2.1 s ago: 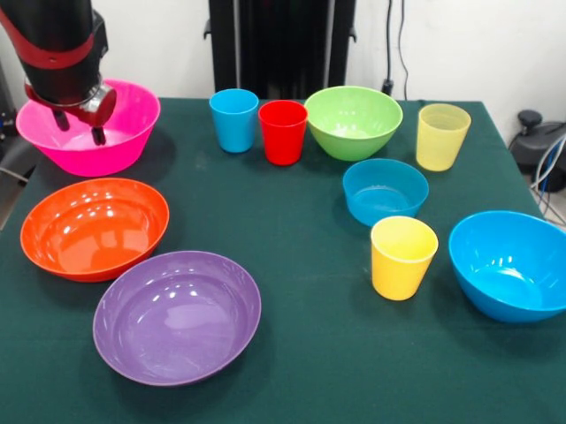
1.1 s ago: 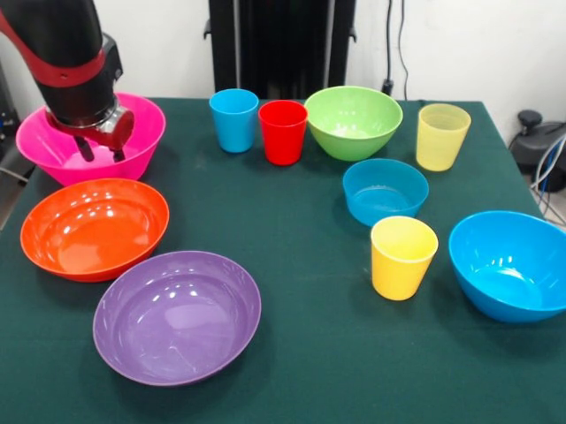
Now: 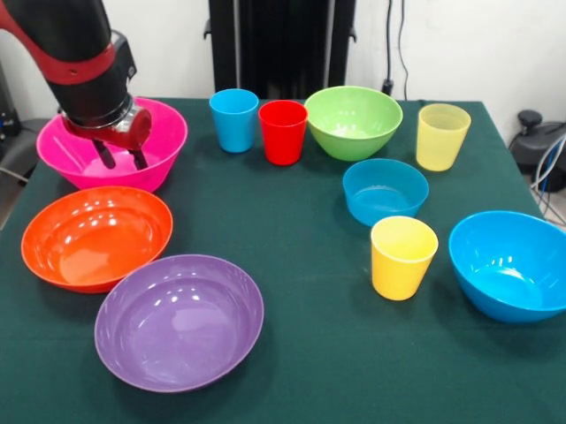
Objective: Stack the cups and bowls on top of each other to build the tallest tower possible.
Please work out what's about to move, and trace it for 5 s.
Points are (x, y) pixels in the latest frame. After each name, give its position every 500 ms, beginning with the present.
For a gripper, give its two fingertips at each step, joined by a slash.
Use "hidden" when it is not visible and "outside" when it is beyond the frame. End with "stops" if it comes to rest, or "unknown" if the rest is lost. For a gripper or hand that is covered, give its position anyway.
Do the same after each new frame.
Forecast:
pink bowl: (112, 146) (125, 147) (128, 148) (128, 148) (128, 148) (128, 147) (126, 145) (123, 143) stops
gripper: (142, 175)/(117, 169) (147, 181)/(125, 176) (156, 168)/(132, 165) (186, 152)/(158, 151) (203, 175)/(175, 173) (208, 192)/(180, 189) (205, 183)/(177, 180) (182, 175)/(154, 170) (161, 175)/(132, 169) (167, 172)/(138, 167) (183, 175)/(155, 170)

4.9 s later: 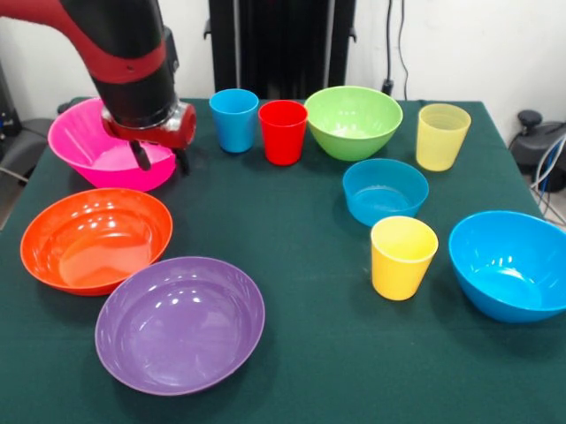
pink bowl: (122, 143) (110, 139) (103, 137) (96, 132) (96, 132) (96, 132) (95, 133) (90, 135) stops
gripper: (178, 174)/(150, 169) (191, 172)/(163, 167) (183, 168)/(155, 162) (173, 161)/(146, 154) (156, 151)/(128, 144) (138, 153)/(111, 145) (151, 159)/(124, 152) (164, 165)/(138, 158) (167, 164)/(141, 157) (146, 157)/(146, 157) (144, 158)/(144, 158)

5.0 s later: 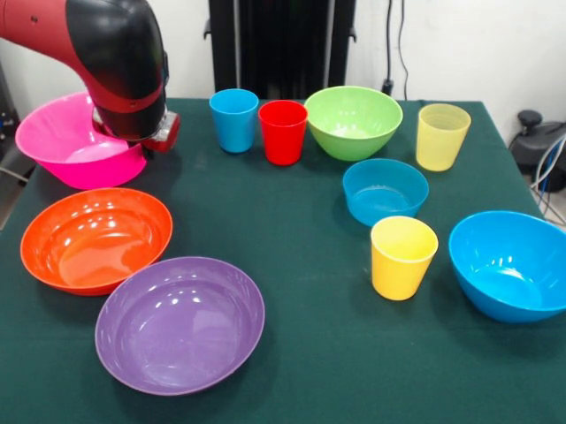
pink bowl: (89, 140) (77, 148) (77, 153) (104, 160) (120, 160) (125, 158) (129, 154) (155, 151) (194, 163) (215, 159) (218, 133)
orange shallow bowl: (96, 242) (96, 242) (97, 253) (100, 275) (100, 281) stops
purple shallow bowl: (180, 326) (180, 326) (187, 338) (200, 363) (203, 369) stops
gripper: (144, 158)/(144, 158) (137, 155)/(137, 155) (138, 157)/(138, 157) (176, 163)/(176, 163) (194, 151)/(194, 151) (196, 135)/(196, 135) (197, 120)/(197, 120) (226, 108)/(226, 108) (258, 116)/(258, 116) (274, 111)/(274, 111) (273, 48)/(273, 48)

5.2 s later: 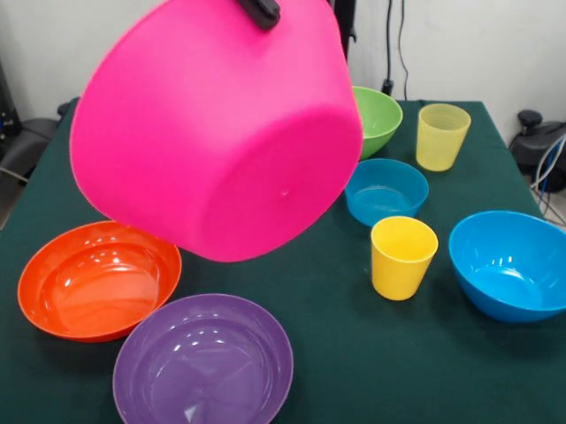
pink bowl: (217, 118) (198, 180) (297, 217) (374, 226) (383, 226) (358, 220) (361, 183) (360, 141) (344, 118) (319, 119) (310, 124)
gripper: (266, 27)/(266, 27) (248, 72)/(248, 72) (356, 115)/(356, 115) (432, 113)/(432, 113) (427, 100)/(427, 100) (379, 99)/(379, 99) (373, 66)/(373, 66) (376, 8)/(376, 8) outside outside (314, 11)/(314, 11)

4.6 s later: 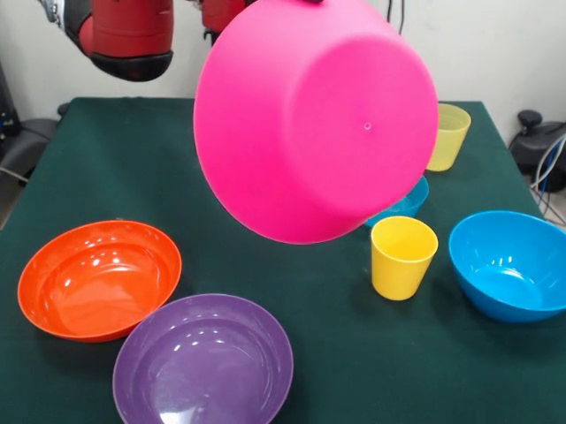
pink bowl: (315, 119) (309, 125) (309, 127) (322, 128) (330, 132) (328, 141) (324, 150) (318, 153) (304, 160) (290, 172) (283, 182)
gripper: outside (312, 16)/(312, 16) (304, 26)/(304, 26) (312, 30)/(312, 30) (323, 37)/(323, 37) (321, 46)/(321, 46) (320, 65)/(320, 65) (313, 71)/(313, 71) (298, 80)/(298, 80) (283, 93)/(283, 93) (279, 110)/(279, 110)

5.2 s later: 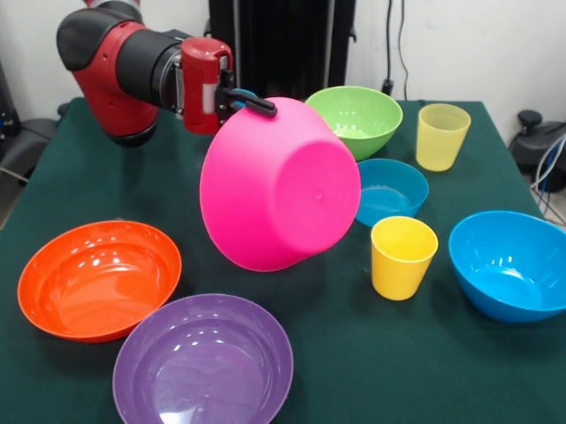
pink bowl: (279, 185) (267, 191) (265, 194) (263, 194) (261, 194) (254, 193) (247, 192) (242, 188) (243, 181) (247, 169) (247, 154)
gripper: (276, 113)/(276, 113) (264, 122)/(264, 122) (261, 124)/(261, 124) (256, 123)/(256, 123) (252, 121)/(252, 121) (242, 121)/(242, 121) (235, 118)/(235, 118) (231, 114)/(231, 114) (232, 107)/(232, 107) (231, 101)/(231, 101) (226, 87)/(226, 87)

